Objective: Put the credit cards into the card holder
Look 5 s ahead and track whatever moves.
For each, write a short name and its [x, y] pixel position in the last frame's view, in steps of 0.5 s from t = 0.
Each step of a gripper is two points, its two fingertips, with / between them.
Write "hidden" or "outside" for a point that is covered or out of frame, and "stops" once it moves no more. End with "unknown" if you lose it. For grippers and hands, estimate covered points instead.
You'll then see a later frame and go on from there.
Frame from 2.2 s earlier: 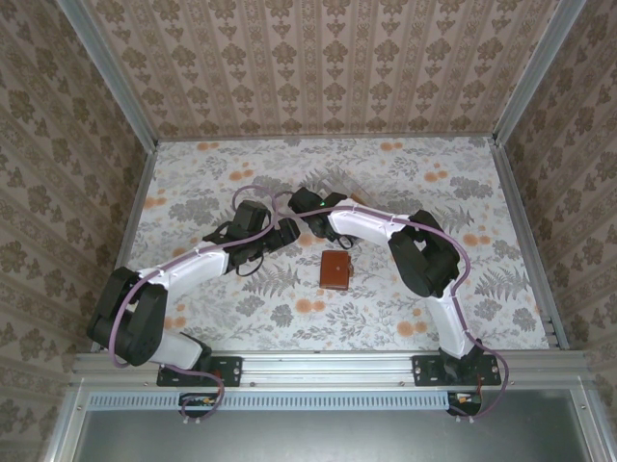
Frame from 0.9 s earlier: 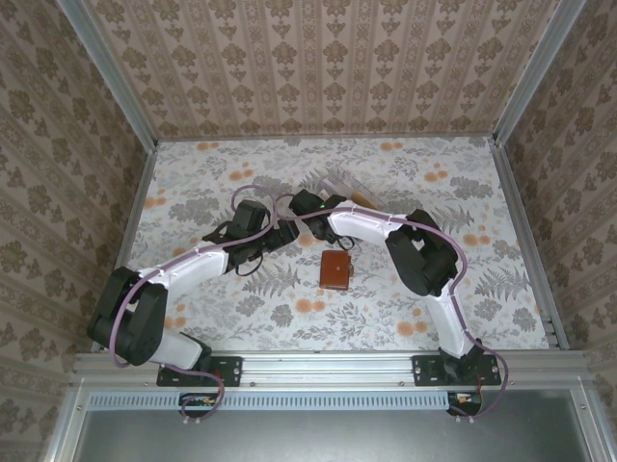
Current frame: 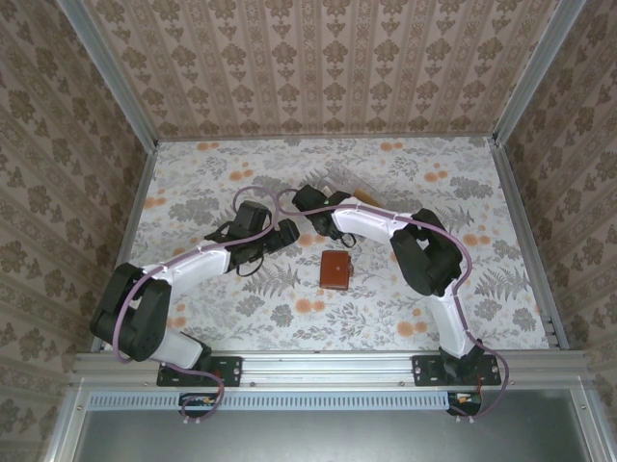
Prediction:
black credit card: hidden hidden hidden hidden [349, 220] [328, 200] [320, 201] [317, 193] [316, 193] [314, 193] [308, 202]
black VIP card: hidden hidden hidden hidden [349, 220] [329, 200] [321, 201] [318, 193] [319, 193] [320, 192] [332, 193]
robot's left gripper: [265, 247]/[292, 233] [266, 245]/[293, 232] [267, 242]/[294, 228] [267, 242]/[294, 228] [276, 235]/[299, 223] [304, 205]/[318, 194] [316, 195]/[317, 193] [313, 186]/[313, 186] [312, 187]/[312, 185] [309, 187]/[310, 184] [302, 198]/[302, 197]
robot's right gripper: [351, 216]/[354, 213] [351, 216]/[353, 214] [351, 215]/[353, 214] [352, 214]/[353, 213] [351, 209]/[352, 209] [337, 196]/[338, 197] [328, 200]/[330, 201] [321, 195]/[325, 199] [325, 194]/[328, 198] [329, 193]/[330, 195] [338, 194]/[339, 195]

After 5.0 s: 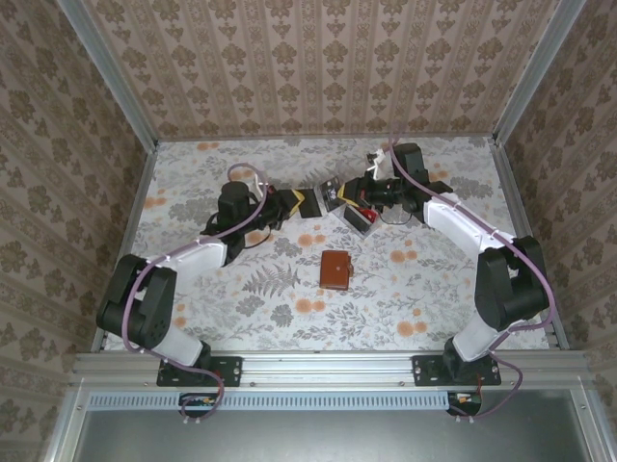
black credit card: [308, 202] [301, 212] [294, 221] stops
clear plastic card box: [360, 200] [360, 200] [360, 200] [360, 200] [360, 200] [360, 200] [360, 200] [358, 202] [351, 206] [341, 209] [340, 208]
robot's left gripper: [301, 198]/[301, 198] [288, 214]/[288, 214] stops
robot's right gripper: [339, 195]/[340, 195] [354, 212]/[356, 212] [357, 218]/[357, 218] [357, 219]/[357, 219] [358, 217]/[358, 217] [358, 218]/[358, 217] [358, 216]/[358, 215] [358, 222]/[359, 221] [350, 227]/[351, 227] [338, 228]/[340, 227] [338, 231]/[342, 229]

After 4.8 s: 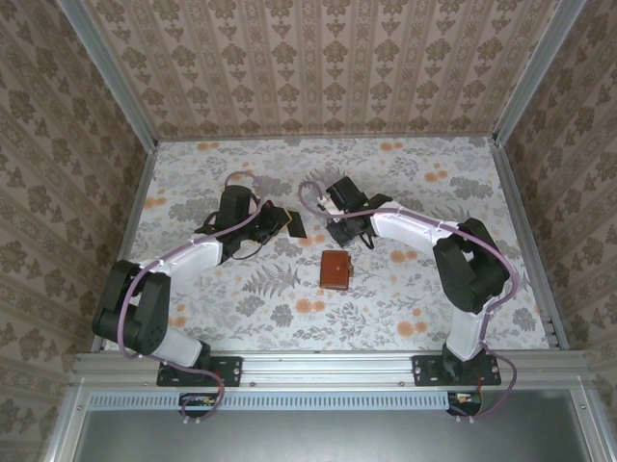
black credit card: [296, 224] [297, 224] [306, 222] [319, 218] [325, 216] [330, 222] [336, 238] [342, 255] [362, 273] stops
robot's left gripper: [289, 218]/[289, 218] [290, 218]/[290, 218] [300, 217]/[300, 217] [316, 211]/[316, 211] [320, 209]/[320, 209] [302, 228]/[312, 218] [283, 240]/[298, 232] [283, 246]/[300, 239] [293, 246]/[316, 242] [310, 254]/[342, 258] [312, 261]/[345, 268]
robot's right gripper: [339, 230]/[341, 228] [340, 230]/[345, 226] [338, 217]/[350, 214] [327, 214]/[338, 221] [329, 213]/[331, 216] [343, 224]/[344, 225] [355, 256]/[355, 256] [350, 262]/[351, 262] [370, 266]/[371, 266] stops

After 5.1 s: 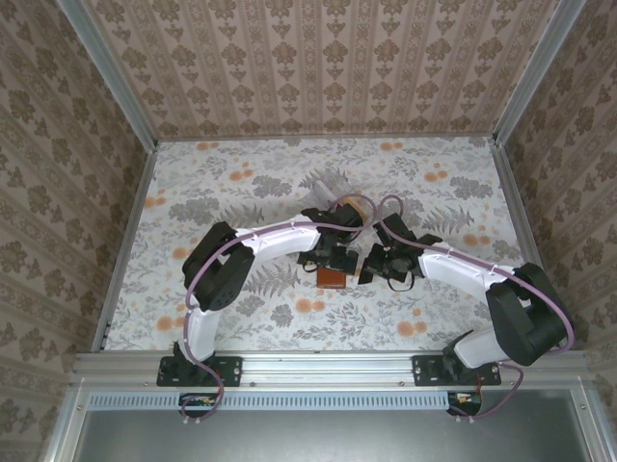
brown leather card holder: [332, 269] [331, 269] [330, 269] [331, 268] [341, 268] [345, 269] stops
robot's left gripper: [312, 262]/[344, 269] [310, 260]/[338, 268] [306, 257]/[324, 261] [311, 263]/[312, 263] [323, 268]/[324, 268] stops

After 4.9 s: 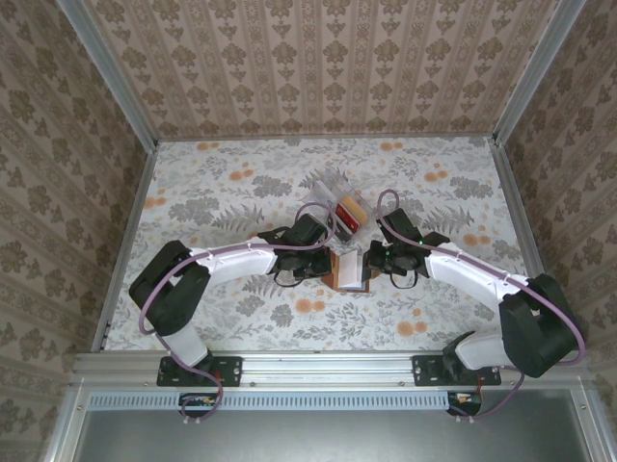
black credit card: [366, 266] [366, 266] [364, 266] [353, 265] [348, 270] [346, 269] [345, 269] [345, 272] [346, 273] [343, 275] [338, 276]
robot's left gripper: [327, 271]/[327, 271] [327, 272]/[327, 272] [327, 273]/[327, 273] [330, 275]/[331, 275] [322, 277]/[331, 275] [325, 277]/[325, 277] [320, 278]/[325, 277] [304, 272]/[325, 268] [312, 276]/[318, 276] stops
robot's right gripper: [371, 262]/[371, 262] [371, 262]/[372, 263] [367, 262]/[367, 262] [356, 258]/[357, 259] [354, 271]/[355, 271] [351, 266]/[352, 267] [349, 270]/[349, 270] [349, 271]/[349, 271] [352, 271]/[352, 272] [349, 275]/[350, 275] [344, 275]/[345, 275]

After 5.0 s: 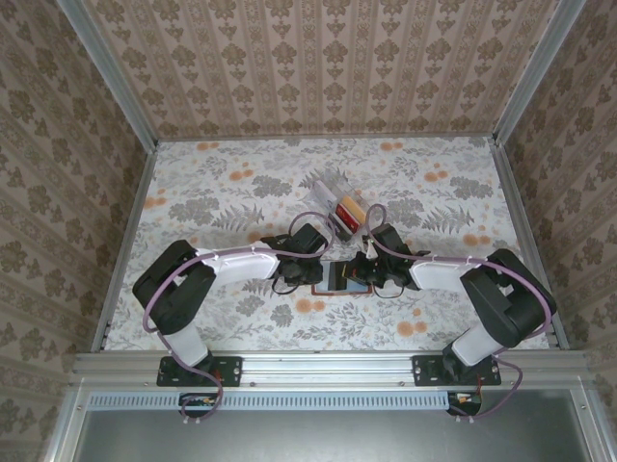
robot's left gripper: [311, 278]/[315, 277] [311, 278]/[316, 277] [312, 278]/[316, 278] [312, 278]/[318, 277] [311, 278]/[322, 277] [311, 278]/[320, 277] [311, 278]/[321, 277] [310, 276]/[324, 274] [305, 266]/[323, 263] [297, 257]/[315, 252] [291, 257]/[309, 251]
robot's right gripper: [344, 275]/[345, 275] [340, 275]/[340, 276] [338, 276]/[344, 278] [337, 278]/[340, 279] [333, 277]/[338, 279] [348, 279]/[352, 280] [361, 279]/[366, 280] [359, 243]/[373, 245] [352, 229]/[366, 228] [345, 219]/[357, 214] [346, 216]/[357, 210]

